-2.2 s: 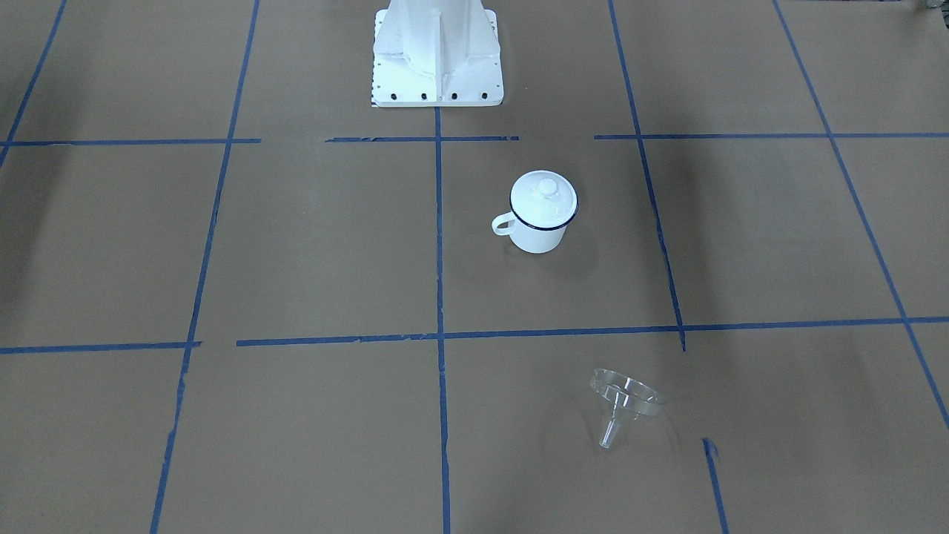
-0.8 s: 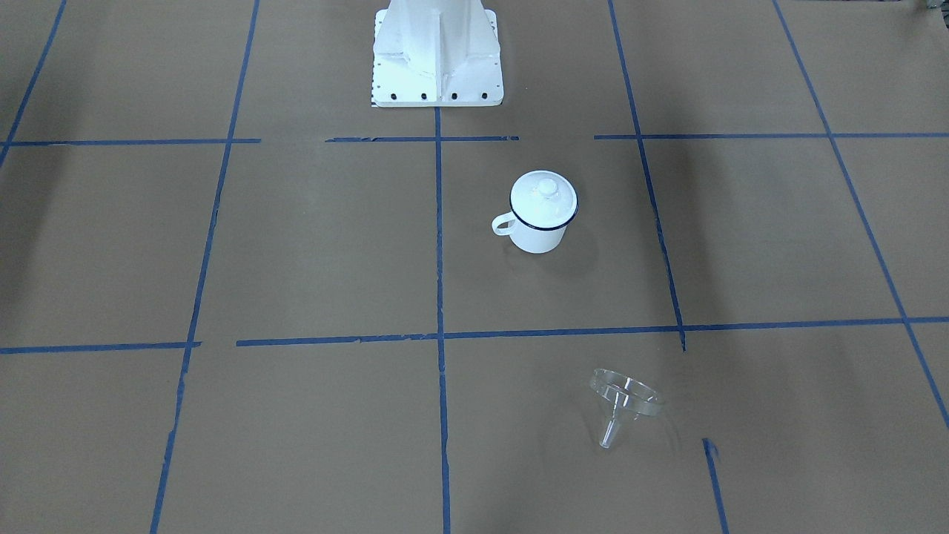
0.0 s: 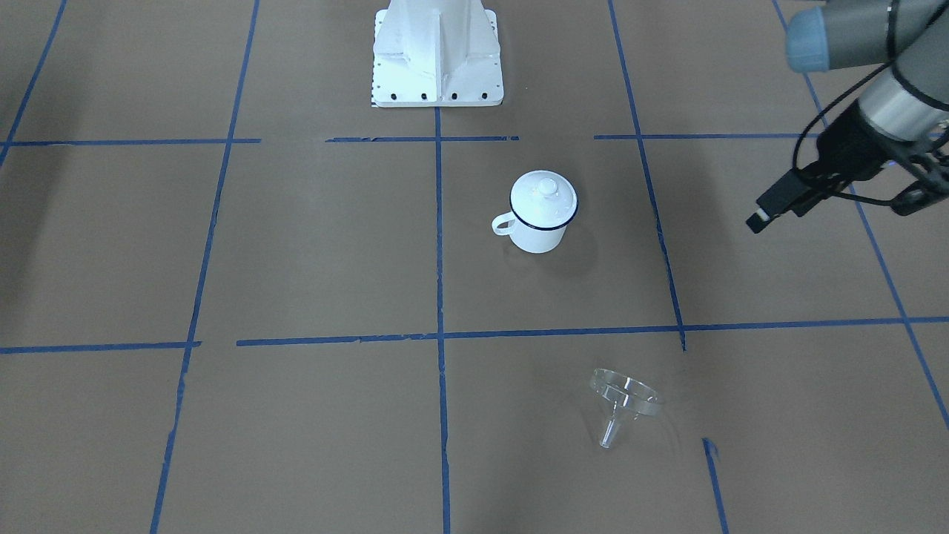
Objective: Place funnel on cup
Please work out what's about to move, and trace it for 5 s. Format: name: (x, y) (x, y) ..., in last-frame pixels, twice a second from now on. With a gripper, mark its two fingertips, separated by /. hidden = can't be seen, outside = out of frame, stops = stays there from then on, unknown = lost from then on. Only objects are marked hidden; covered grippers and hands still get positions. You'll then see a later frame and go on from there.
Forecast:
white round lid: (544, 197) (544, 197) (544, 197) (544, 197) (544, 197) (544, 197) (583, 205) (623, 213) (652, 220) (644, 223) (636, 226)
robot's left gripper: (793, 214)/(752, 228) (646, 193)/(601, 216) (587, 179)/(544, 202) (572, 179)/(531, 200) (562, 185)/(536, 198) (556, 187)/(540, 196) (574, 183)/(557, 192) (635, 191)/(619, 201) (666, 215)/(652, 224) (646, 220)/(633, 228) (647, 212)/(626, 226)

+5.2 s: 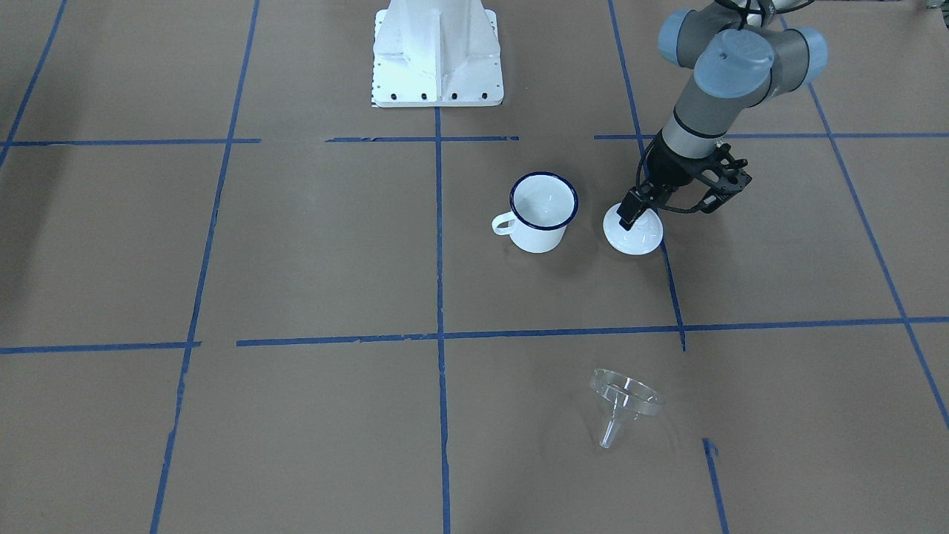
robot's left gripper: (655, 207)/(626, 227) (720, 243)/(685, 269) (735, 304)/(704, 336) (709, 336)/(706, 376) (679, 371)/(692, 410) (643, 373)/(656, 409) (653, 377)/(663, 411) (648, 386)/(657, 419) (633, 394)/(640, 426) (625, 403)/(628, 420) (619, 407)/(619, 408)

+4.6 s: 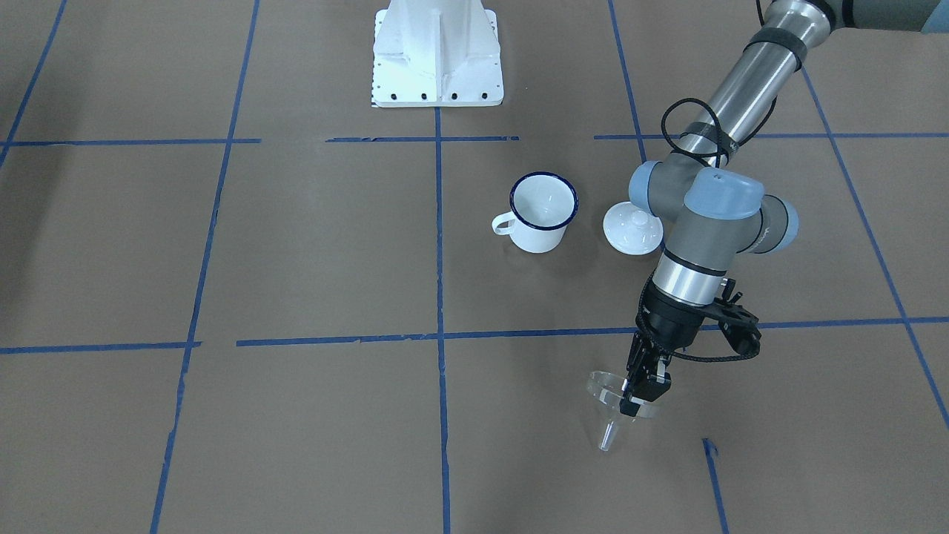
clear funnel: (620, 403) (611, 386) (602, 324) (594, 245) (586, 174) (570, 180) (555, 186) (544, 191) (545, 194) stops
robot's left gripper: (625, 406)/(627, 417) (616, 403)/(617, 405) (598, 329)/(597, 331) (589, 225)/(588, 227) (559, 197)/(558, 199) (535, 201)/(534, 203) (519, 198)/(517, 200) (519, 204)/(517, 206) (524, 206)/(522, 208) (525, 208)/(524, 210) (528, 213)/(526, 215)

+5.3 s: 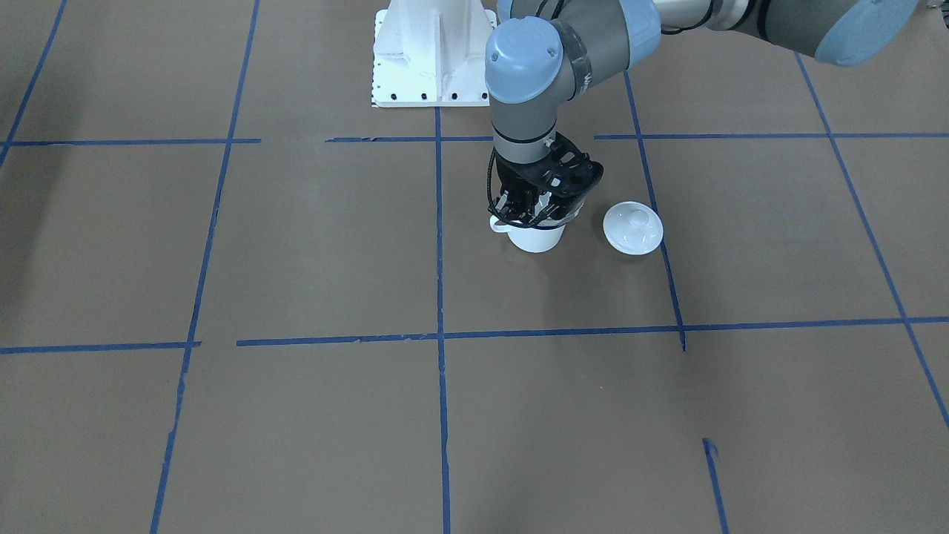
robot's left gripper: (526, 217)/(524, 219) (531, 215)/(521, 224) (562, 201)/(520, 233) (655, 219)/(603, 245) (830, 235)/(774, 247) outside/(946, 190) outside outside outside outside outside

